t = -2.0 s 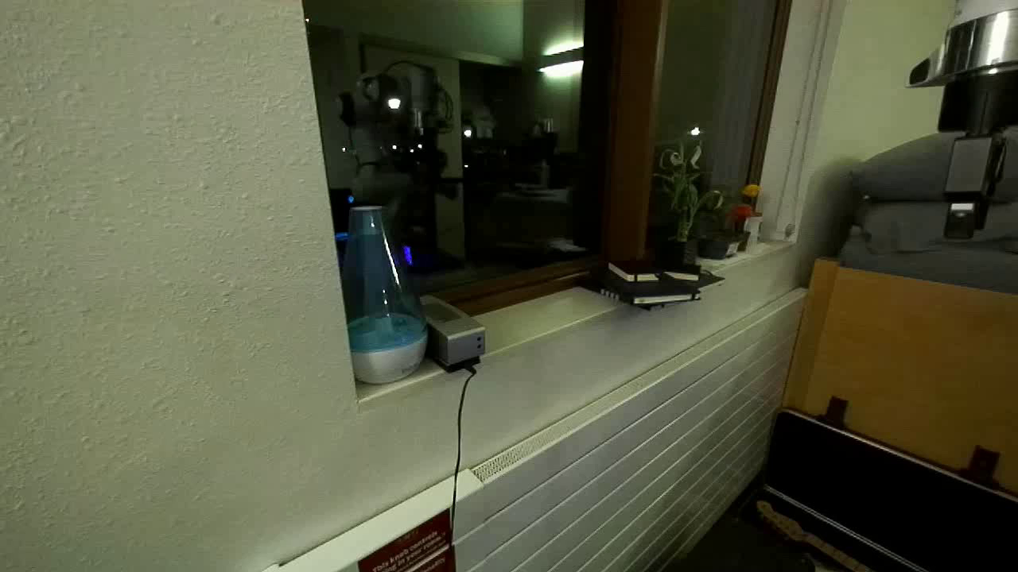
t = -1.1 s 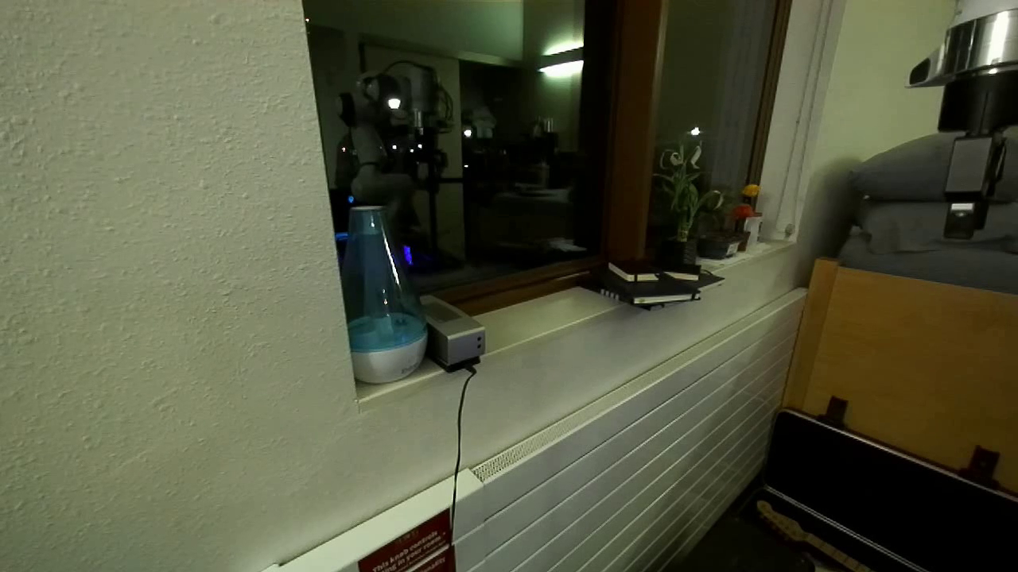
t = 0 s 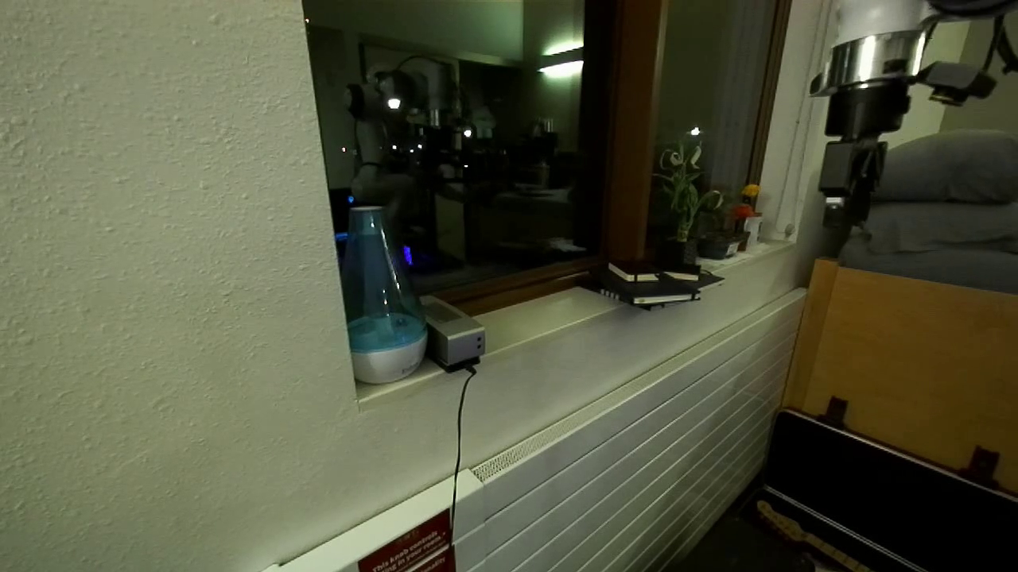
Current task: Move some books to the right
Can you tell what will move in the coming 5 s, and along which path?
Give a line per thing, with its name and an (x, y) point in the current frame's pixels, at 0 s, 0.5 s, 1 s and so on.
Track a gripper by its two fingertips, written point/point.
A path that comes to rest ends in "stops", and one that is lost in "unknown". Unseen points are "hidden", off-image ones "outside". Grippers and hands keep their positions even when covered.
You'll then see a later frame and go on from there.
gripper: (858, 220)/(835, 227) (759, 227)/(729, 233) (707, 232)/(668, 237) (671, 240)/(632, 245) (663, 253)/(627, 261) (664, 258)/(628, 266) (659, 261)/(622, 268) (655, 260)/(616, 264) (655, 261)/(616, 265) (659, 269)/(619, 273) (652, 274)/(620, 276)

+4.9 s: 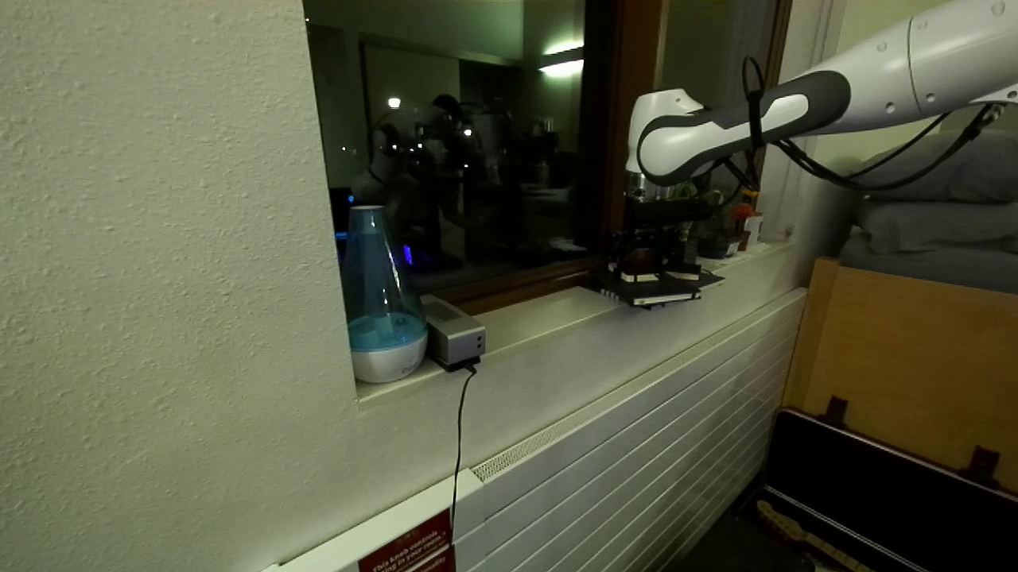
small black notebook: (633, 272) (632, 270) (614, 256) (598, 242) (577, 251) (555, 282) (539, 305) (533, 317) stops
gripper: (656, 274)/(619, 277) (650, 273)/(620, 275) (632, 259)/(602, 261) (615, 247)/(585, 248) (595, 256)/(566, 259) (570, 280)/(541, 286) (554, 311)/(525, 319) (553, 310)/(521, 321) (561, 295)/(525, 307) (586, 258)/(551, 267) (615, 235)/(579, 243)

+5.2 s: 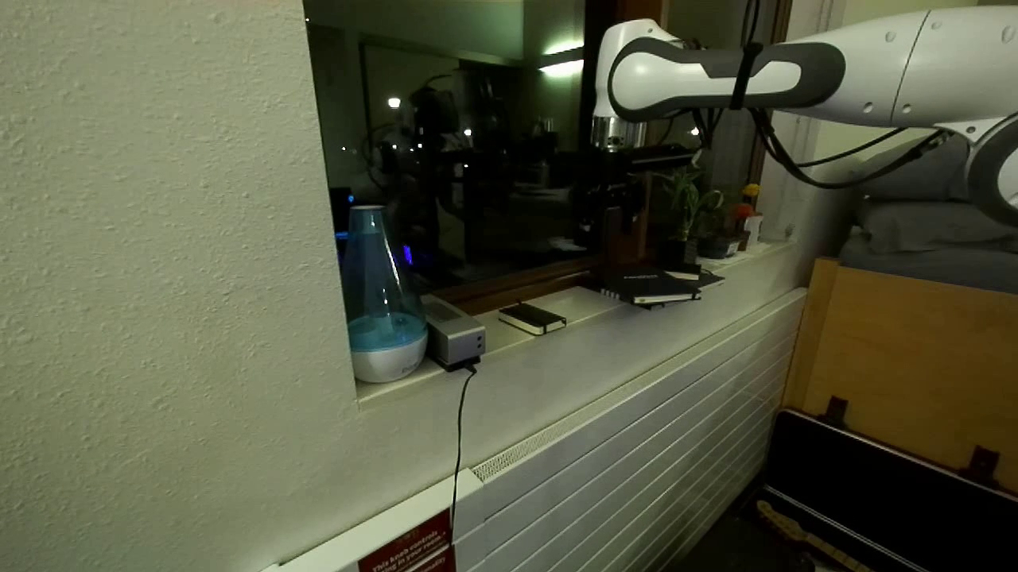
gripper: (626, 234)/(591, 242) (635, 239)/(601, 252) (639, 254)/(610, 277) (644, 263)/(623, 296) (658, 272)/(646, 310) (689, 267)/(682, 310) (727, 264)/(723, 310) (711, 266)/(706, 311) (677, 259)/(675, 303) (665, 257)/(668, 302) (661, 255)/(667, 300)

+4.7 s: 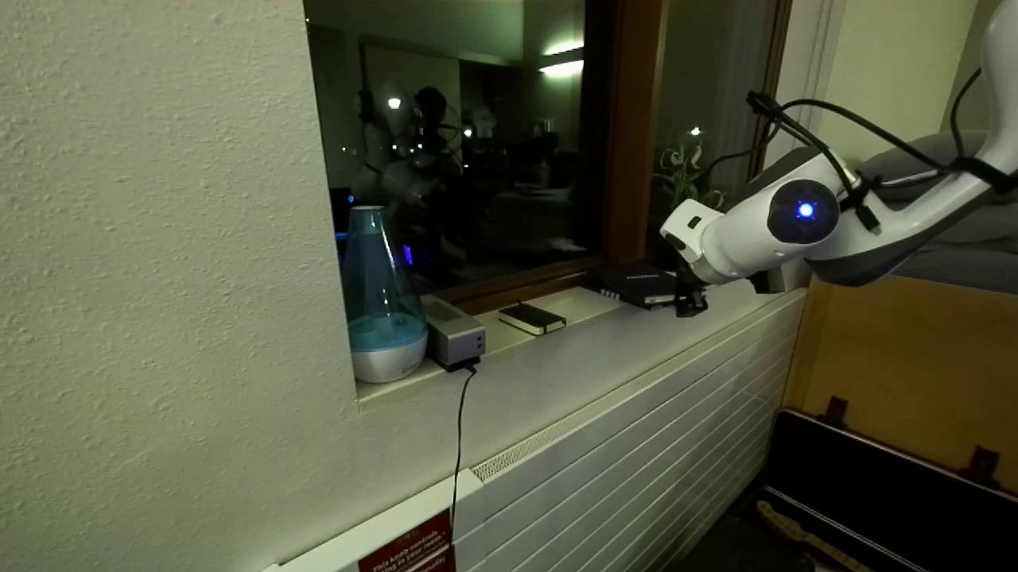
large dark hardcover book: (643, 284) (640, 283) (637, 283) (636, 282) (635, 281) (634, 279) (633, 275) (631, 267) (624, 254) (613, 235) (603, 231)
gripper: (663, 256)/(669, 301) (659, 254)/(665, 300) (653, 254)/(655, 300) (653, 253)/(651, 298) (652, 252)/(650, 296) (650, 254)/(648, 294) (647, 267)/(646, 287) (647, 263)/(646, 272) (644, 248)/(643, 257) (630, 231)/(629, 240) (617, 230)/(616, 240)

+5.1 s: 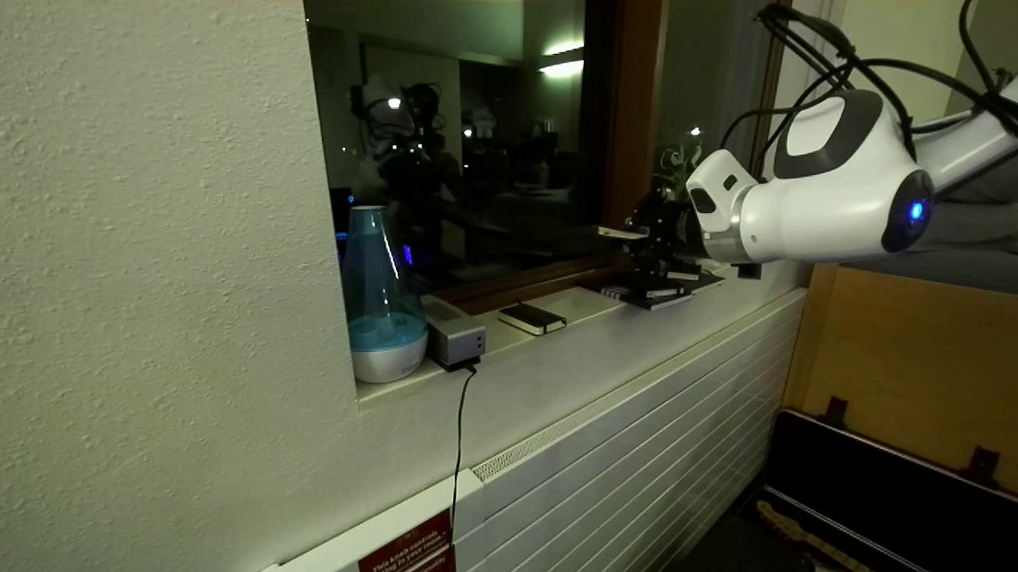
large dark hardcover book: (601, 230) (588, 235) (575, 240) (561, 245) (530, 257) (505, 268) (501, 273) (497, 278) (501, 284) (519, 291) (526, 298)
gripper: (615, 230)/(614, 240) (605, 235)/(604, 247) (593, 244)/(593, 256) (568, 242)/(569, 254) (547, 267)/(548, 278) (507, 260)/(508, 271) (498, 266)/(500, 277) (501, 271)/(502, 282) (511, 272)/(512, 283) (534, 276)/(536, 286) (542, 286)/(544, 297)

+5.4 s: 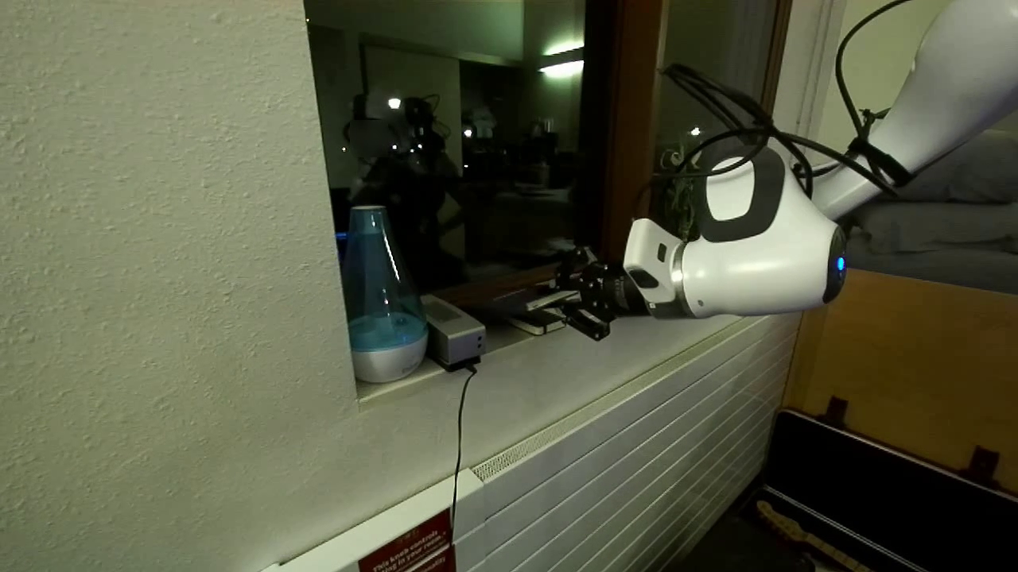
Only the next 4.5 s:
gripper: (540, 291)/(542, 302) (541, 301)/(544, 312) (542, 297)/(544, 308) (540, 281)/(544, 301) (576, 271)/(586, 313) (652, 299)/(673, 346) (699, 353)/(721, 399) (711, 349)/(714, 385) (730, 266)/(711, 278) (776, 157)/(746, 156)

